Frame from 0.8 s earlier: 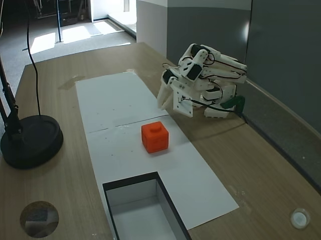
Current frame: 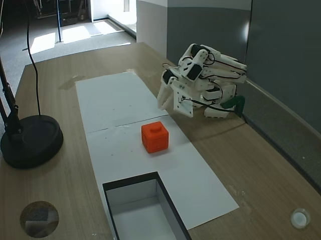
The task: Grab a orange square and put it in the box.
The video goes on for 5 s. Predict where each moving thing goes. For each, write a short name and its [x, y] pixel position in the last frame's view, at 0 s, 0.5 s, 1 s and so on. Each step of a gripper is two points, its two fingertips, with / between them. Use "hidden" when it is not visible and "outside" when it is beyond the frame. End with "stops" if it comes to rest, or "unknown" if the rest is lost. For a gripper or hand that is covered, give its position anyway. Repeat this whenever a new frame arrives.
orange cube: [155, 137] [155, 137] [155, 137] [155, 137] [155, 137] [155, 137] [151, 131] [135, 102] [139, 134] [155, 175] [163, 189]
white robot gripper: [159, 107]/[162, 109] [144, 103]/[161, 113] [146, 70]/[160, 88] [157, 116]/[174, 110] [147, 130]/[169, 121] [141, 140]/[164, 129] [142, 133]/[157, 124] [128, 96]/[143, 92] [130, 129]/[145, 122] [146, 175]/[159, 161] [154, 189]/[165, 174]

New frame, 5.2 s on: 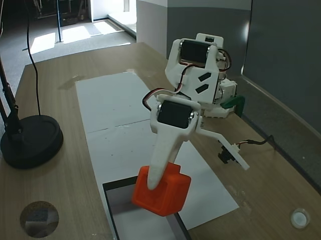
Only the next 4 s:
orange cube: [161, 189] [162, 194] [147, 208] [138, 216] stops
white robot gripper: [151, 188]/[163, 173] [150, 188]/[164, 174] [140, 178]/[151, 169] [143, 141]/[151, 137] [159, 89]/[164, 89] [175, 37]/[176, 40] [169, 45]/[169, 49] [156, 68]/[157, 71] [143, 91]/[145, 93]

